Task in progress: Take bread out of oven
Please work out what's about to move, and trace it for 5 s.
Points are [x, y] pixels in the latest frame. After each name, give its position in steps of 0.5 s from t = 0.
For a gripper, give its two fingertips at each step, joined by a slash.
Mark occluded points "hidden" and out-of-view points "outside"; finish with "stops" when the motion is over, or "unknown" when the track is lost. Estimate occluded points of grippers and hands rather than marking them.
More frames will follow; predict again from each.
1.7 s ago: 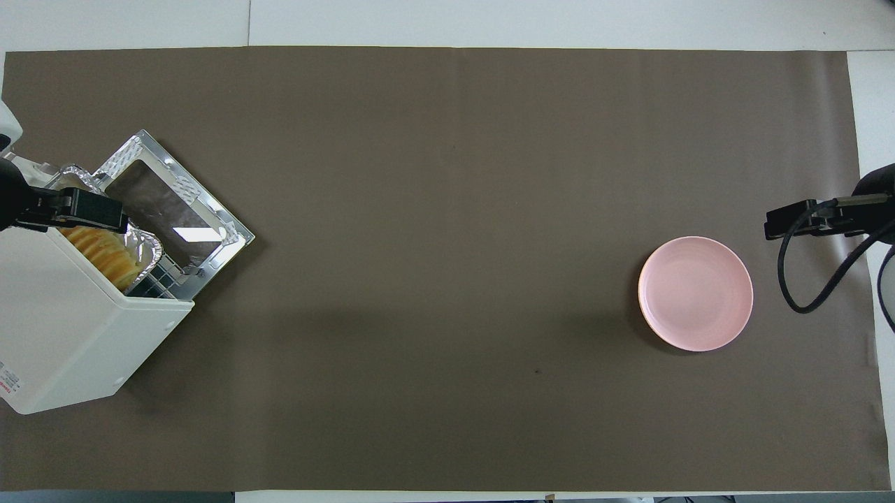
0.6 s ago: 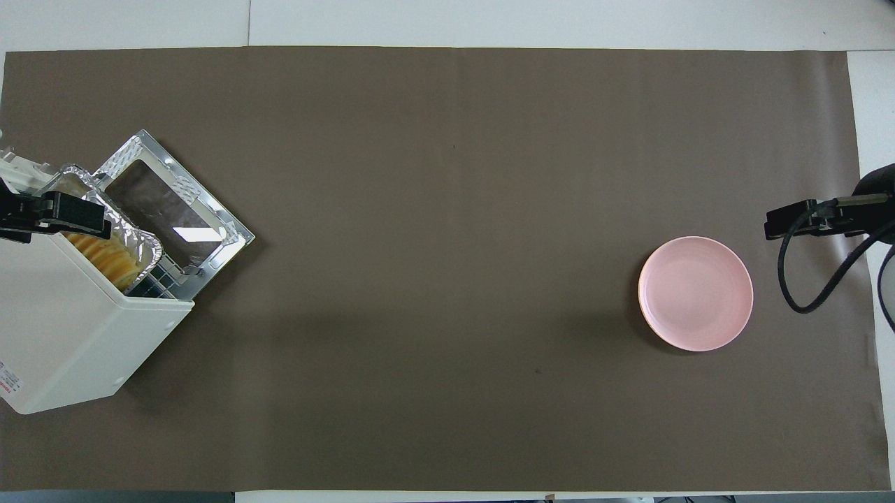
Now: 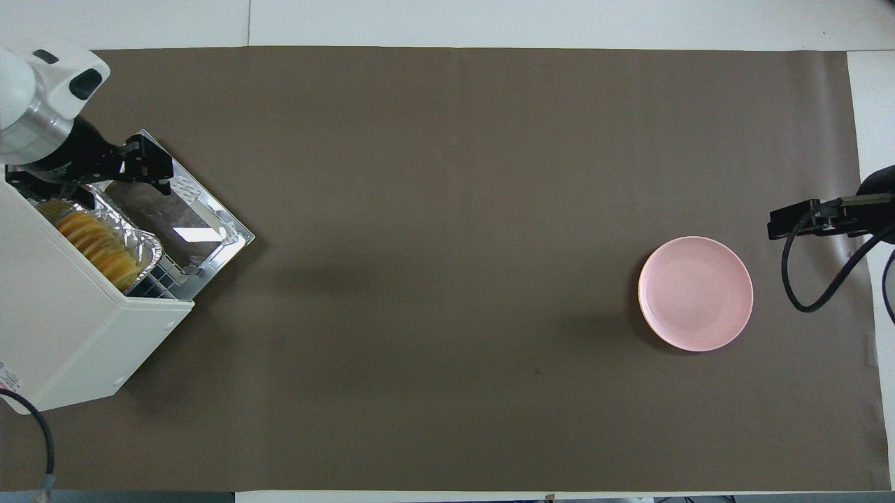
aluminium foil tray: [95, 232] [95, 232] [95, 232] [95, 232] [95, 232] [95, 232] [95, 232] [99, 228] [105, 222] [146, 220] [277, 215]
golden ridged bread loaf: [96, 247] [96, 247] [96, 247] [96, 247] [96, 247] [96, 247] [96, 247] [100, 242] [105, 234] [150, 224] [281, 218]
robot's left gripper: [174, 179]/[104, 195] [164, 165]/[104, 193] [153, 187]/[99, 217] [152, 191]/[100, 221] [153, 191]/[103, 222] [152, 196]/[112, 223] [146, 201]/[116, 220] [135, 209]/[120, 218] [132, 203]/[131, 204] [209, 181]/[209, 182] [319, 180]/[318, 181]
robot's right gripper: [849, 227]/[775, 230] [849, 231]/[775, 234] [848, 234]/[774, 237] [845, 238]/[771, 241] [844, 239]/[770, 242] [840, 239]/[766, 243] [839, 240]/[766, 243] [839, 240]/[766, 243] [839, 239]/[766, 243] [838, 242]/[765, 246] [849, 243]/[775, 243]

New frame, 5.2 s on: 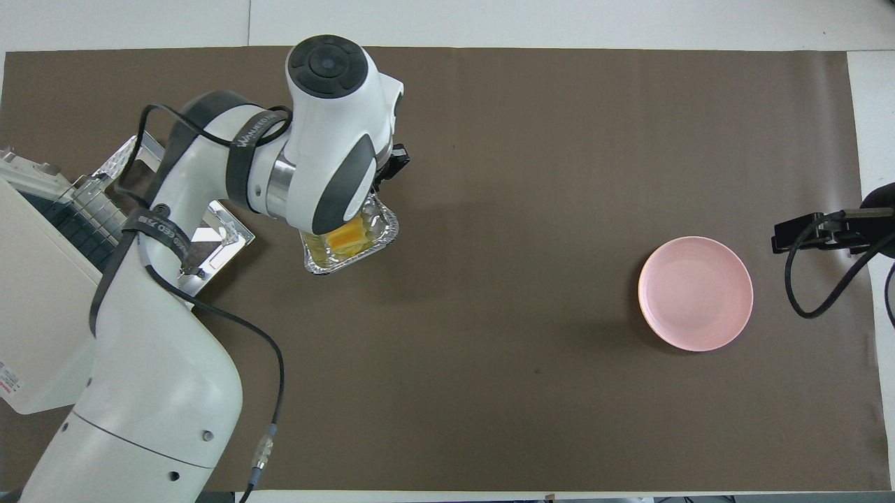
aluminium foil tray: [331, 212] [378, 231] [416, 243] [421, 229] [468, 255] stops
golden ridged bread loaf: [334, 217] [380, 235] [418, 247] [421, 234] [465, 261] stops
robot's left gripper: [369, 184]/[368, 184] [439, 213]/[438, 213] [453, 213]/[452, 214] [465, 216]/[464, 216] [505, 259]/[505, 258] [505, 258]/[504, 258] [505, 254]/[505, 254] [518, 255]/[488, 255] [508, 231]/[457, 234] [437, 176]/[380, 191] [317, 161]/[253, 181]
robot's right gripper: [851, 244]/[778, 244] [852, 243]/[778, 243] [852, 233]/[779, 229] [854, 228]/[781, 221] [854, 224]/[781, 217] [853, 218]/[780, 212] [847, 220]/[775, 213] [842, 220]/[771, 214] [801, 215]/[733, 211] [706, 216]/[645, 226] [603, 217]/[549, 232]

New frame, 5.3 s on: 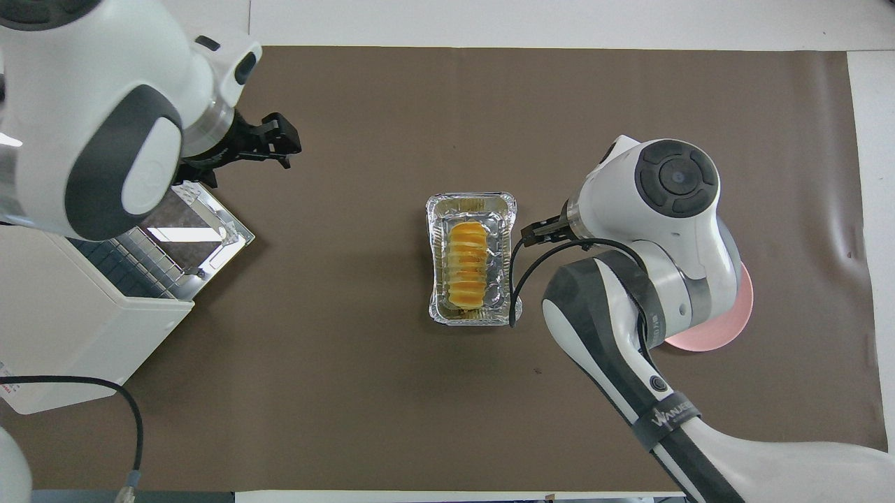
aluminium foil tray: [473, 258] [473, 258] [473, 258] [474, 258] [494, 246] [573, 207] [639, 179] [691, 163] [694, 173] stops
golden ridged bread loaf: [467, 264] [467, 264] [467, 264] [468, 263] [489, 252] [565, 216] [627, 189] [678, 173] [681, 181] stops
robot's left gripper: [209, 165]/[137, 180] [138, 205]/[61, 214] [128, 237]/[52, 243] [127, 225]/[53, 227] stops
robot's right gripper: [574, 230]/[523, 242] [541, 246]/[492, 251] [539, 254]/[496, 255] [517, 256]/[506, 255] [521, 247]/[520, 247] [634, 193]/[633, 193] [705, 160]/[704, 160] [733, 157]/[733, 157] [729, 165]/[729, 165] [736, 165]/[721, 168] [750, 148]/[701, 158]

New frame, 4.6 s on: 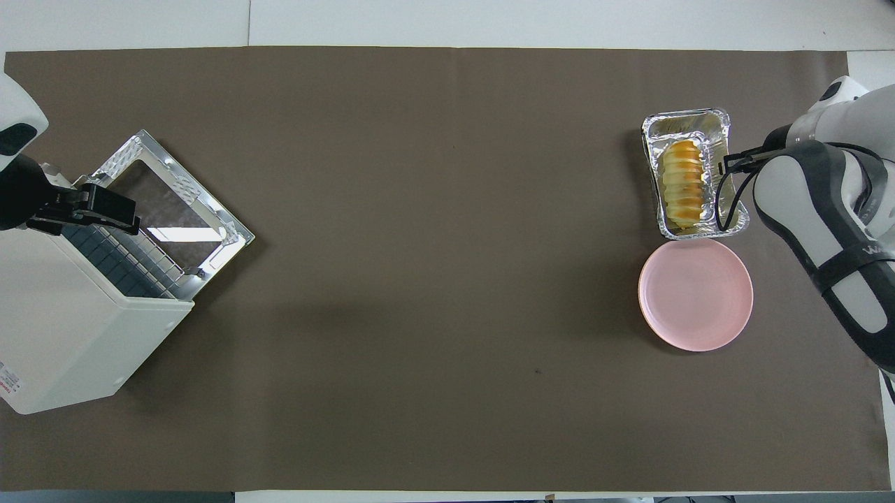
golden ridged bread loaf: [681, 183] [681, 183] [681, 183] [681, 183] [687, 180] [696, 176] [714, 228] [698, 323] [708, 316] [698, 301] [694, 298]
robot's right gripper: [739, 164]/[718, 168] [744, 148]/[695, 157] [723, 158]/[676, 165] [698, 172]/[664, 176] [684, 172]/[679, 173] [706, 167]/[702, 168] [717, 239]/[713, 239] [702, 310]/[698, 311] [709, 298]/[705, 298] [703, 289]/[698, 290] [718, 281]/[688, 285]

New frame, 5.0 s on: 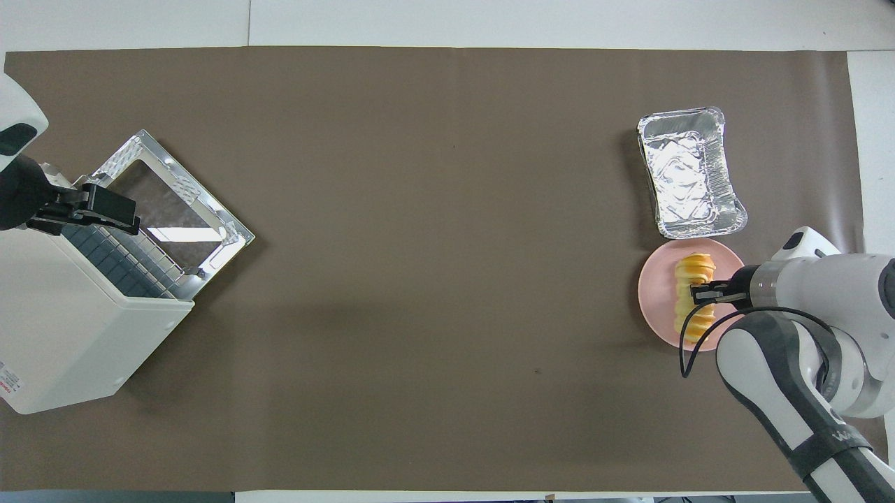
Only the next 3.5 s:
robot's right gripper: [719, 280]/[688, 285] [774, 234]/[720, 241] [849, 226]/[783, 232] [893, 250]/[817, 253] outside/[825, 253] outside/[826, 257] stops

